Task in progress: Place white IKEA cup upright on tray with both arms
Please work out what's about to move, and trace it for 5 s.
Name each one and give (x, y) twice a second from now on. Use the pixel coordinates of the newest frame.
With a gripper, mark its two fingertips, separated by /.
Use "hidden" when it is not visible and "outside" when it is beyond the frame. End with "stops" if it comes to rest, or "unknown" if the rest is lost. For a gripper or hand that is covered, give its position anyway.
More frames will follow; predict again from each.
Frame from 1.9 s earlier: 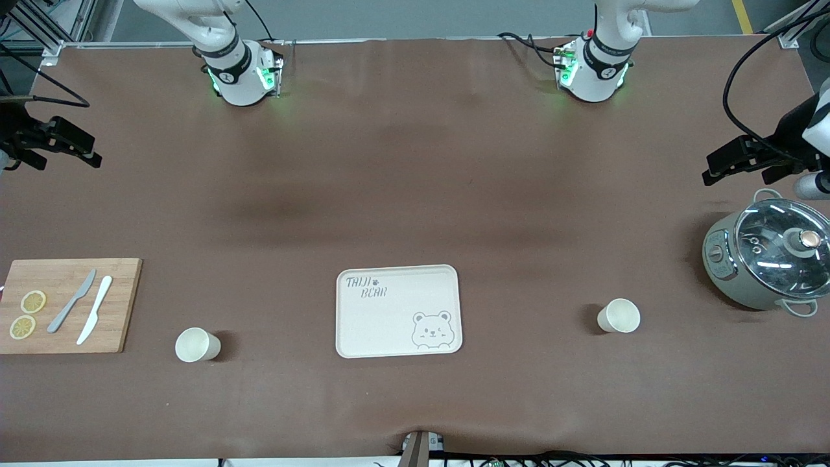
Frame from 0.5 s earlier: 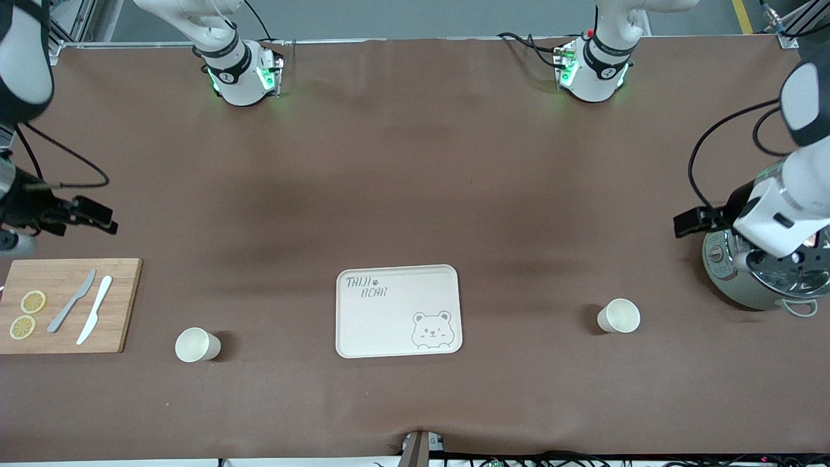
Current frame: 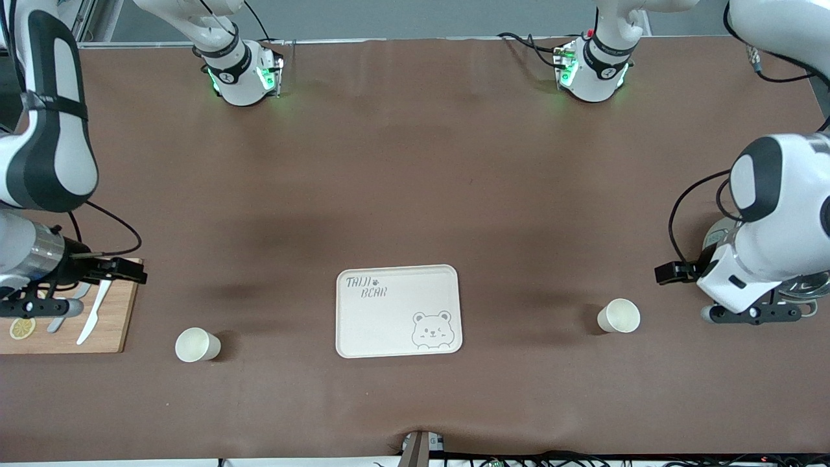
white cup: (197, 345) (197, 345) (197, 345) (197, 345) (197, 345) (197, 345) (197, 345) (197, 345) (198, 342) (200, 342) (227, 342)
white cup: (619, 317) (619, 317) (619, 317) (619, 317) (619, 317) (619, 317) (620, 318) (617, 324) (573, 322) (519, 312) (480, 301)
robot's left gripper: (662, 280)/(710, 278) (665, 306)/(709, 306) (643, 319)/(683, 319) (623, 321)/(660, 321) (617, 318)/(646, 318) (628, 319)/(630, 319) (630, 322)/(632, 322) (629, 329)/(630, 330) (585, 325)/(586, 325) (528, 315)/(530, 315) (486, 303)/(487, 303)
robot's right gripper: (101, 280)/(144, 279) (123, 307)/(163, 306) (136, 326)/(173, 326) (139, 337)/(176, 337) (152, 342)/(188, 342) (158, 341)/(193, 341) (167, 343)/(202, 343) (173, 344)/(201, 343) (188, 344)/(190, 344) (190, 344)/(191, 344) (207, 342)/(208, 342)

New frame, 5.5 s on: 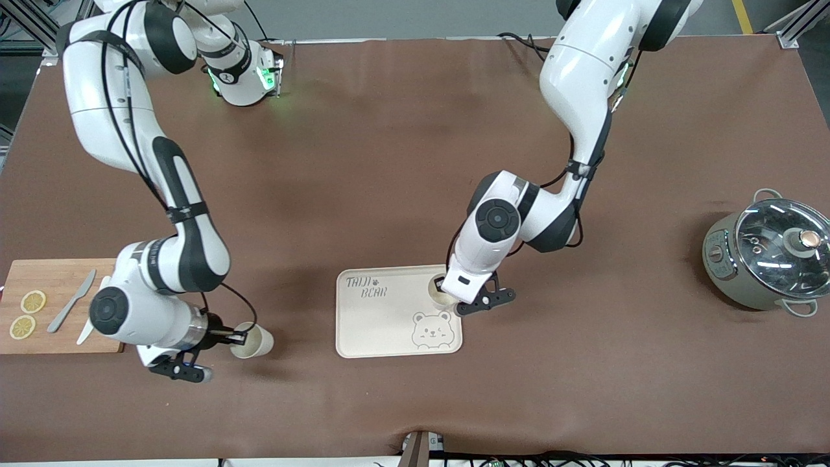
white cup: (252, 341) (298, 329) (332, 321) (347, 319) (352, 318) stops
robot's left gripper: (454, 290)/(455, 290) (448, 286)/(450, 286) (446, 288)/(454, 285) (430, 290)/(460, 280) (442, 284)/(480, 275) (509, 287)/(552, 277) (566, 270)/(613, 265) (645, 252)/(696, 252) (695, 228)/(748, 226) (713, 210)/(766, 208) (720, 197)/(776, 196)
robot's right gripper: (244, 339)/(245, 339) (292, 328)/(293, 328) (332, 315)/(333, 315) (337, 315)/(338, 316) (343, 314)/(345, 315) (346, 314)/(347, 315) (347, 313)/(351, 315) (332, 311)/(359, 322) (308, 275)/(346, 288) (240, 140)/(288, 147) (139, 117)/(188, 118)

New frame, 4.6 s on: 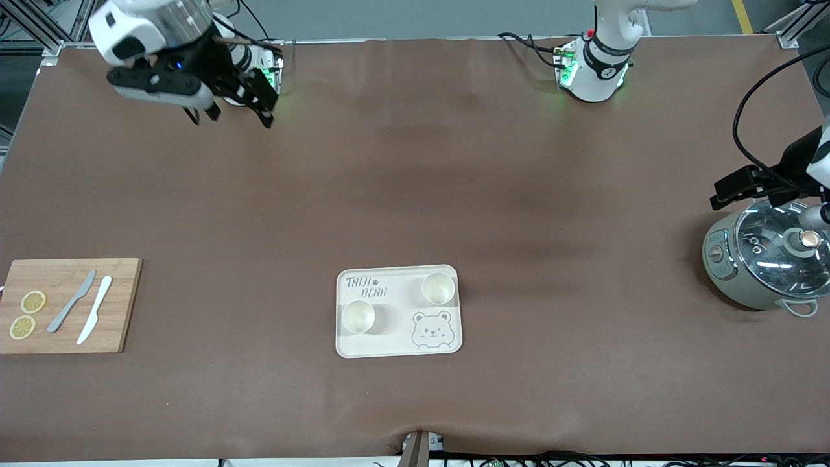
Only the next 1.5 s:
robot's right gripper: (217, 115)/(266, 121) (108, 125)/(158, 125) (41, 164)/(94, 167) (43, 184)/(97, 188)

